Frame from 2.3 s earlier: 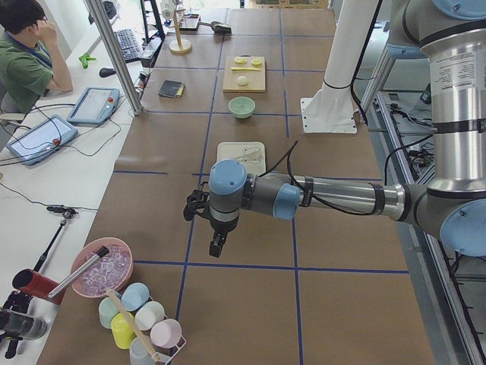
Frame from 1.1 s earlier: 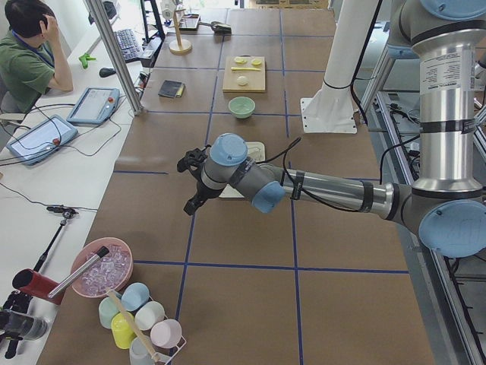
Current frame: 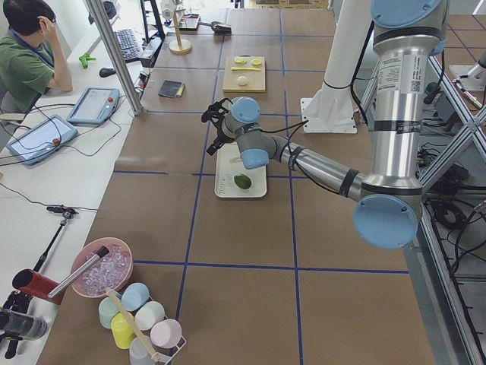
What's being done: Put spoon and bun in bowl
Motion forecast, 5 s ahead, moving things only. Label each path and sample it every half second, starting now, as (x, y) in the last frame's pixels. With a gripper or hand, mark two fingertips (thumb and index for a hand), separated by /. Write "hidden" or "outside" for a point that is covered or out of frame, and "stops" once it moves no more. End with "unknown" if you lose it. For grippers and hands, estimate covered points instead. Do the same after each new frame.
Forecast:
white spoon: (247, 160) (247, 160) (247, 160) (247, 160) (247, 160) (247, 157) (245, 141) (242, 126) (240, 112) stops
person's hand: (44, 25)/(40, 17) (47, 27)/(46, 19) (50, 29)/(51, 22) (49, 28)/(52, 21) (47, 28)/(51, 19) (45, 27)/(48, 17) (43, 27)/(47, 18) (47, 29)/(49, 22) (51, 31)/(52, 25) (49, 29)/(51, 23) (45, 27)/(48, 19)
robot's left gripper: (210, 152)/(225, 137) (225, 159)/(232, 144) (235, 159)/(237, 147) (238, 163)/(238, 153) (239, 163)/(240, 154) (239, 158)/(239, 155) (237, 139)/(237, 137) (233, 115)/(232, 112) (237, 109)/(235, 107) (241, 111)/(236, 99) (222, 117)/(228, 104)

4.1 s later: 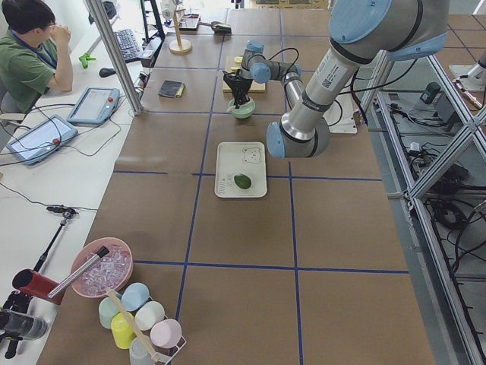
white round bun: hidden hidden hidden hidden hidden (242, 80) (242, 80) (242, 80) (242, 80) (242, 82) (242, 91)
person's hand: (52, 31)/(52, 26) (48, 29)/(50, 22) (43, 26)/(48, 18) (42, 26)/(45, 17) (41, 26)/(43, 17) (42, 27)/(44, 18) (49, 29)/(50, 22) (49, 29)/(51, 21) (48, 30)/(48, 21) (51, 32)/(49, 24) (58, 30)/(59, 22)
robot's left gripper: (237, 110)/(235, 107) (239, 110)/(237, 98) (213, 123)/(222, 111) (177, 177)/(196, 164) (199, 239)/(213, 215) (212, 254)/(224, 229) stops
robot's right gripper: (237, 10)/(233, 5) (237, 10)/(233, 5) (235, 10)/(231, 5) (233, 14)/(229, 9) (231, 23)/(228, 19) (230, 52)/(228, 46) (237, 80)/(235, 71) (241, 84)/(240, 75) (243, 85)/(242, 80) (241, 85)/(241, 84) (240, 94)/(240, 93)

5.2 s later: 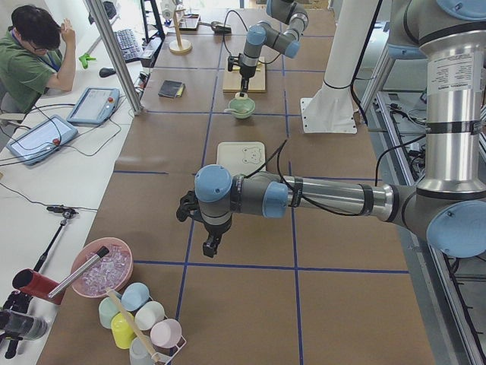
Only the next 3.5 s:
white round bun: (241, 96) (243, 99) (244, 102) stops
person's hand: (61, 29)/(64, 21) (53, 29)/(54, 21) (45, 29)/(44, 22) (37, 30)/(34, 22) (29, 29)/(27, 22) (31, 40)/(30, 35) (40, 60)/(42, 56) (47, 78)/(52, 75)
robot's left gripper: (214, 252)/(226, 227) (214, 253)/(226, 228) (214, 253)/(226, 228) (217, 256)/(227, 231) (218, 259)/(229, 233) (223, 260)/(234, 234) stops
robot's right gripper: (242, 100)/(242, 99) (242, 100)/(242, 93) (232, 84)/(232, 75) (222, 66)/(220, 56) (219, 35)/(215, 27) (233, 13)/(231, 6) (246, 11)/(245, 3) (247, 10)/(246, 3)

